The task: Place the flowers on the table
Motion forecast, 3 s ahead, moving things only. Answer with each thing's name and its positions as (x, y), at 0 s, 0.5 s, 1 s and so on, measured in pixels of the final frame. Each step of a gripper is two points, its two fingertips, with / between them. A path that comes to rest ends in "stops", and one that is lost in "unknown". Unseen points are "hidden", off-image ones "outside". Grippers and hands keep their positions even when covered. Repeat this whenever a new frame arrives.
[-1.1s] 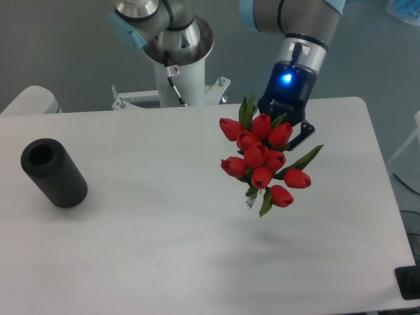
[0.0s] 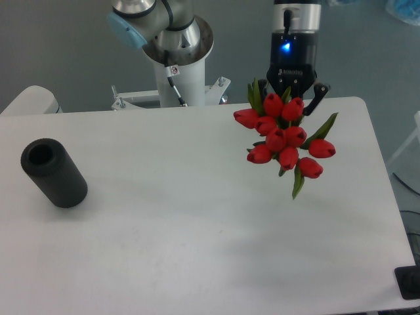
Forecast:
red tulip bouquet: (284, 137) (270, 166) (257, 213) (253, 224) (251, 231) stops
gripper: (293, 134)/(279, 132) (283, 148)/(272, 145) (268, 202)/(260, 197) (269, 217)/(256, 208) (303, 220)/(271, 204) (398, 187)/(354, 172) outside/(406, 114)

